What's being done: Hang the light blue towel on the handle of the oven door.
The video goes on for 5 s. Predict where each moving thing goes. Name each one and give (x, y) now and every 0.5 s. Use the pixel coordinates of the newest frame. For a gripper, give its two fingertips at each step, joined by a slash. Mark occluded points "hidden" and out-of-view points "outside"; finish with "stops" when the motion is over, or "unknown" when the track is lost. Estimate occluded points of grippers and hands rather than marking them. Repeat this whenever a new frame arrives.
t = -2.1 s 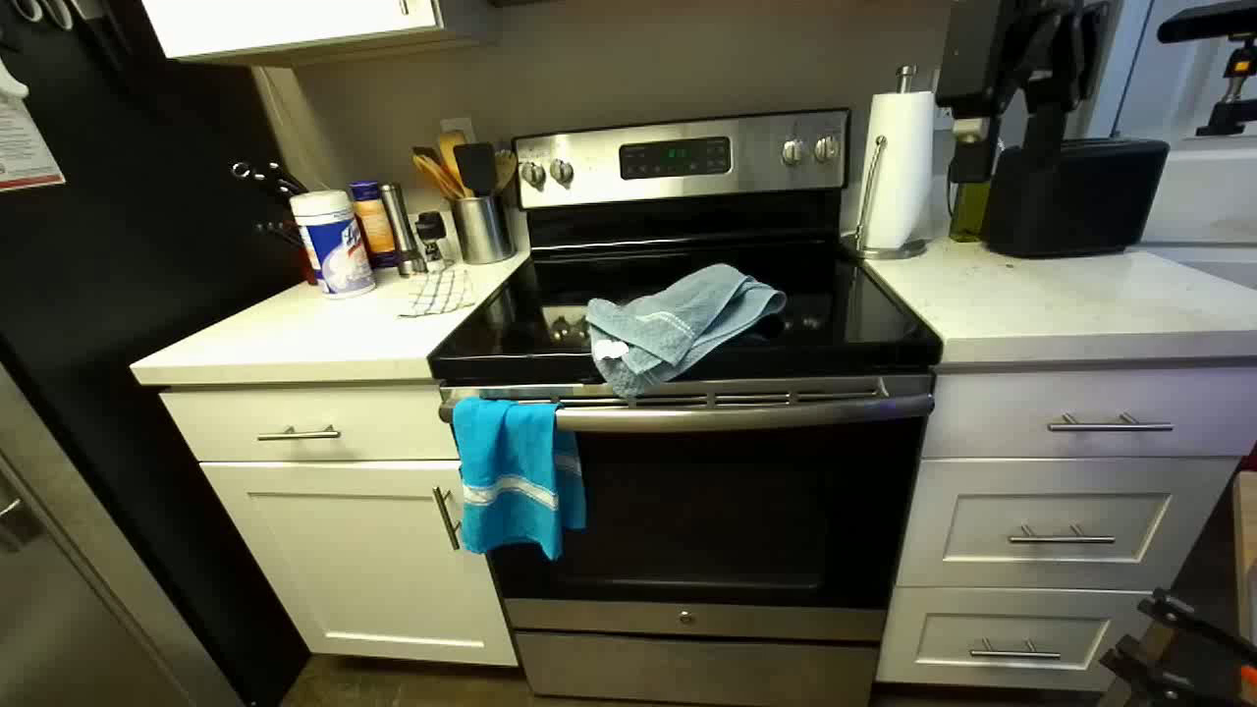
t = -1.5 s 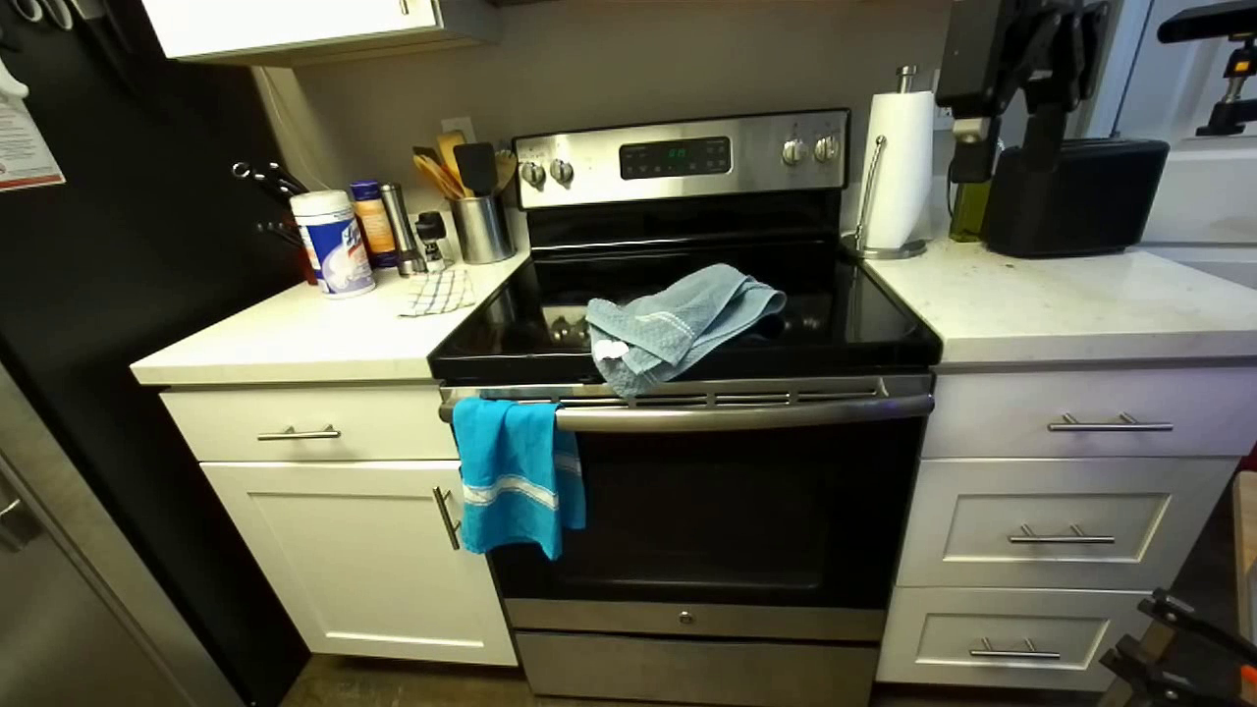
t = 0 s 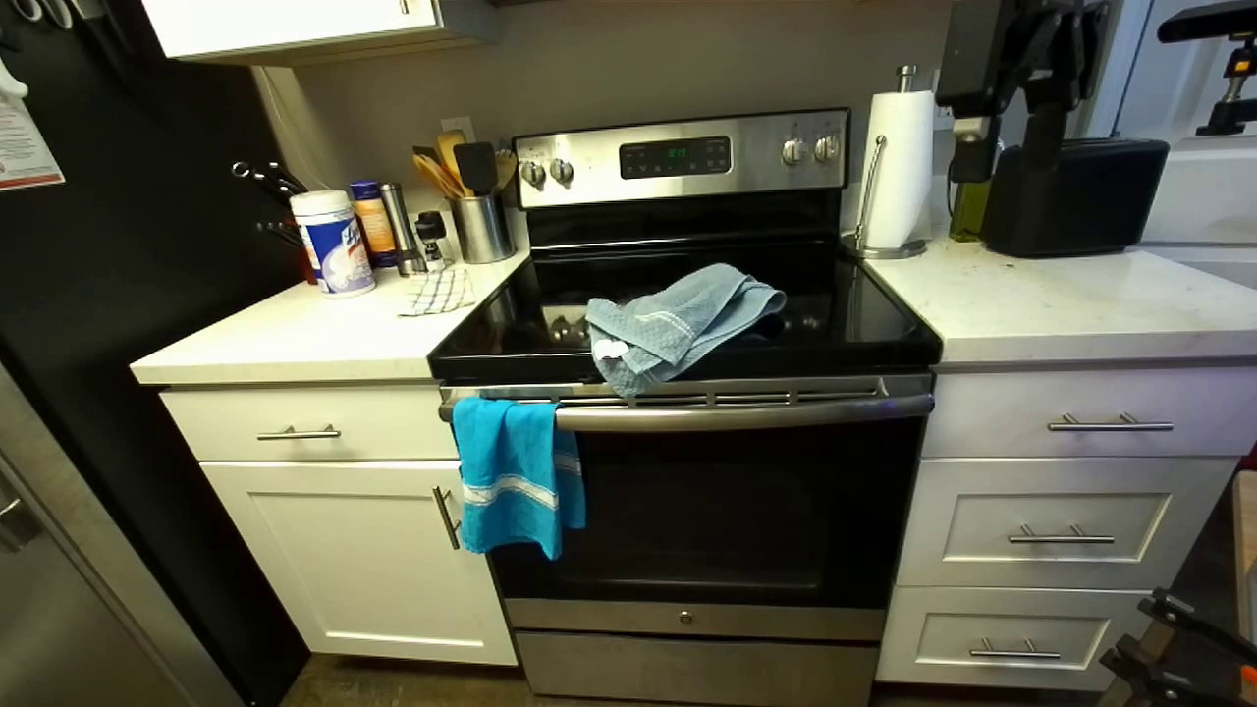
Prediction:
black robot gripper: (1039, 165)/(1045, 122) (1039, 165)/(1045, 122) (1035, 168)/(1041, 124) (991, 188)/(1003, 143) (903, 210)/(927, 165) (826, 251)/(865, 213) (750, 292)/(803, 261) (707, 318)/(768, 290) (704, 328)/(765, 298) (694, 333)/(755, 305) (650, 343)/(708, 319)

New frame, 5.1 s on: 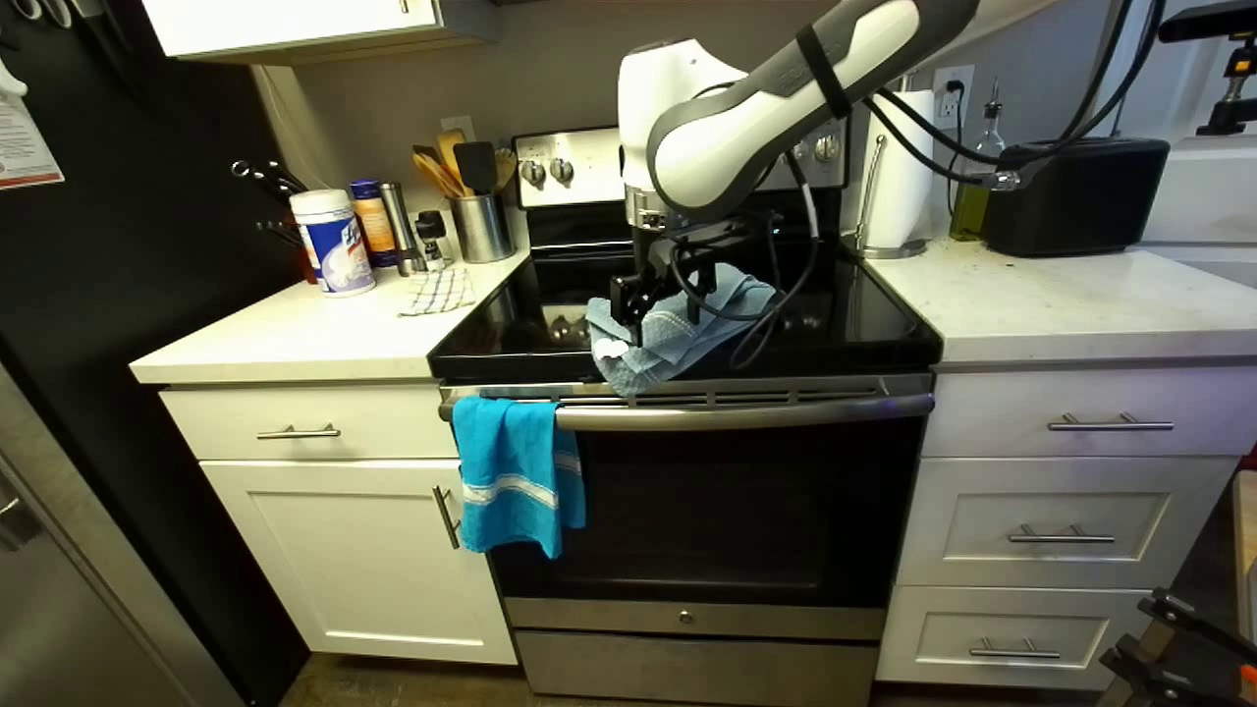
light blue towel: (676, 324) (675, 325) (674, 325) (672, 325) (664, 323) (665, 311) (669, 296) (668, 274) (668, 254) (671, 240) (674, 226)
black robot gripper: (638, 346)/(695, 322) (630, 346)/(670, 329) (622, 347)/(645, 336) (615, 345)/(624, 339) (612, 324)/(620, 320) (612, 260)/(620, 257) (613, 199)/(621, 198) (615, 149)/(623, 150) (629, 115)/(637, 117) (653, 102)/(661, 104) (676, 90)/(684, 91)

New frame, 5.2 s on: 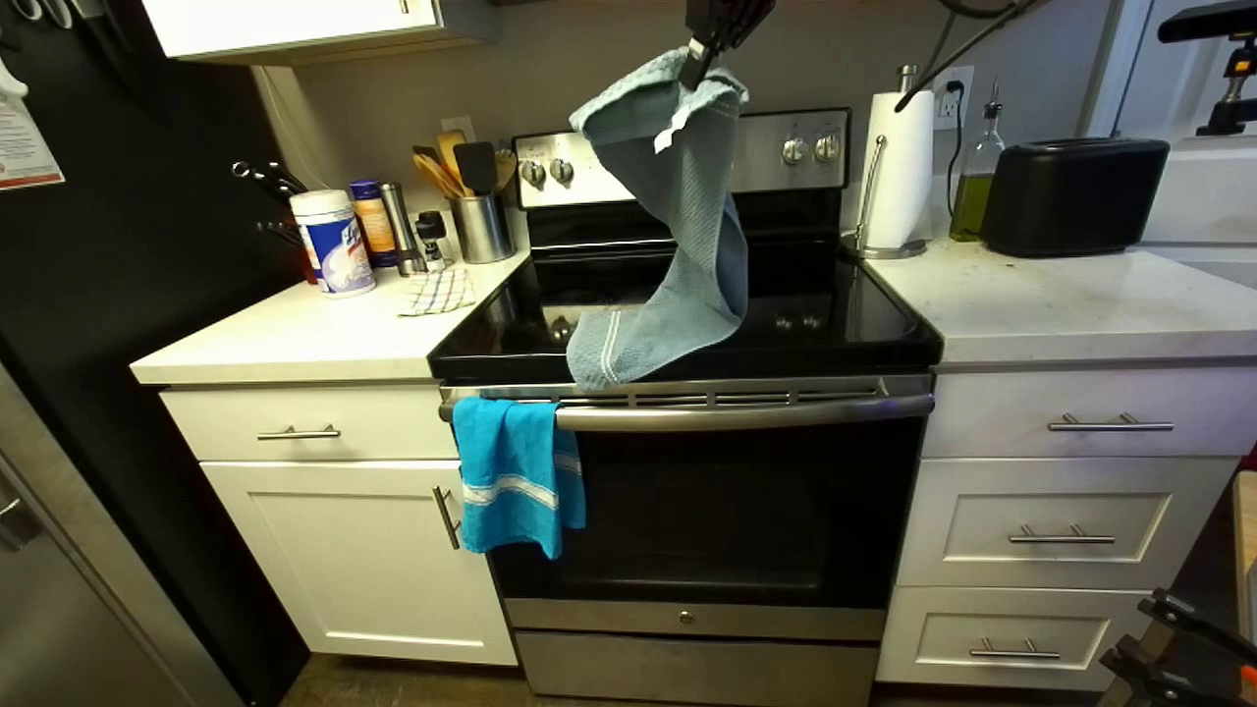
light blue towel: (676, 220) (689, 217) (696, 194) (691, 163) (714, 164) (806, 149) (799, 137) (744, 156) (749, 138) (754, 134) (748, 143)
black robot gripper: (685, 84)/(693, 86) (708, 55)/(716, 57) (719, 18)/(727, 20) outside outside outside outside outside outside outside outside

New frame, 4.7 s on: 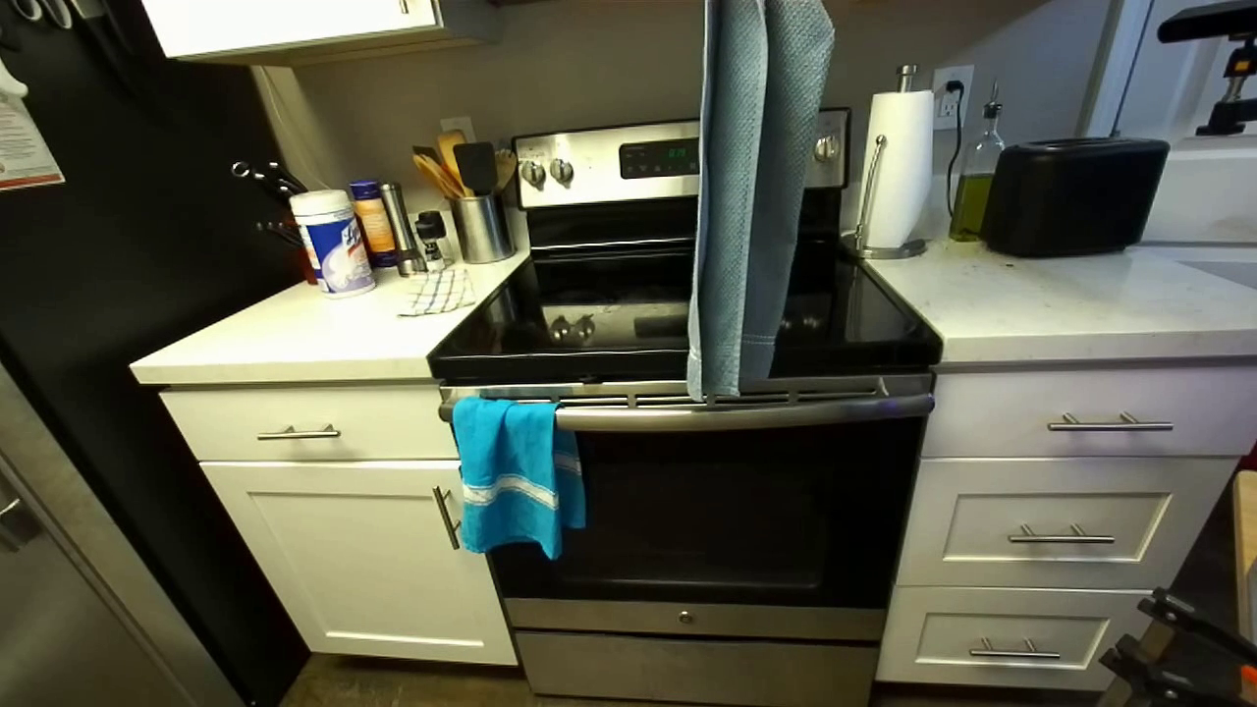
light blue towel: (756, 137) (740, 147) (724, 158) (707, 168) (683, 185) (655, 232) (628, 271) (626, 251) (624, 231) (634, 210) (655, 182)

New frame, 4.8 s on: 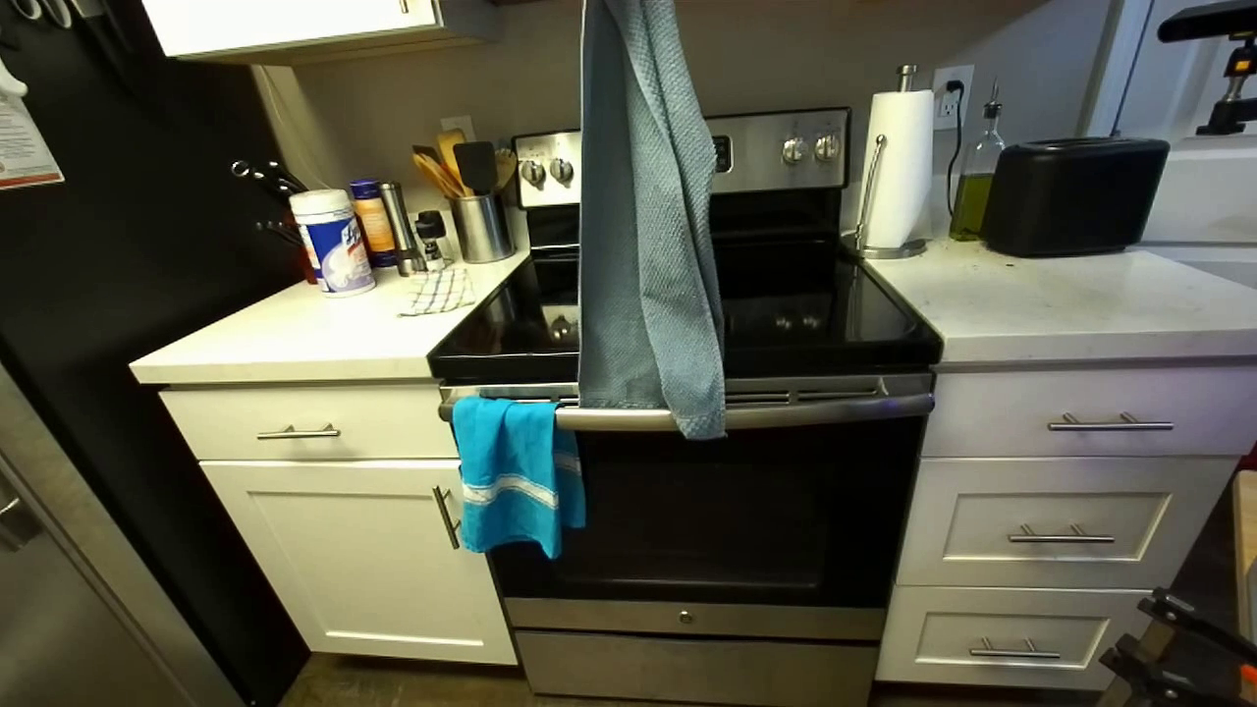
light blue towel: (648, 196) (665, 160) (692, 155) (721, 153) (738, 154) (741, 157) (722, 160) (716, 150) (703, 170) (685, 217) (650, 344)

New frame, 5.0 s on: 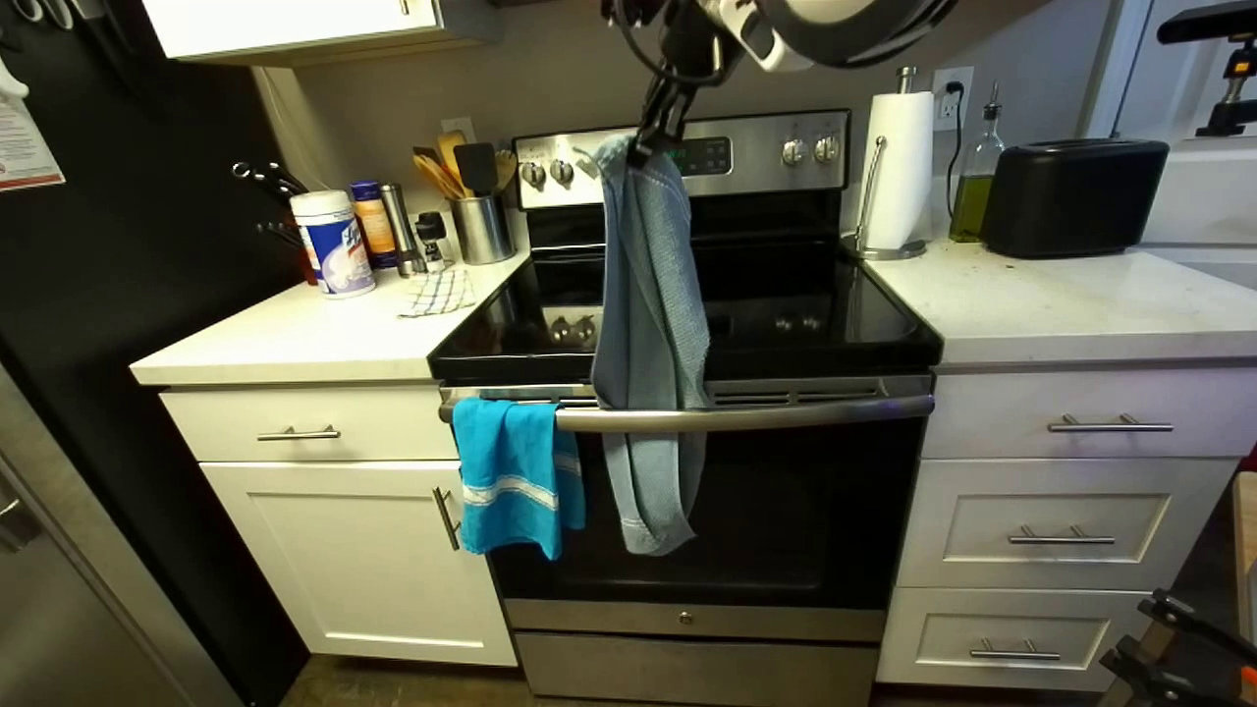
light blue towel: (650, 344) (634, 382) (624, 406) (617, 422) (612, 441) (626, 461) (636, 472) (642, 486) (646, 500) stops
black robot gripper: (632, 163)/(640, 165) (612, 205)/(620, 207) (585, 245)/(593, 247) (569, 277)/(577, 279) (569, 344)/(577, 345) (606, 417)/(613, 419) (638, 422)/(659, 426) (613, 412)/(673, 420) (565, 390)/(656, 400) (541, 365)/(632, 381) (526, 316)/(619, 332)

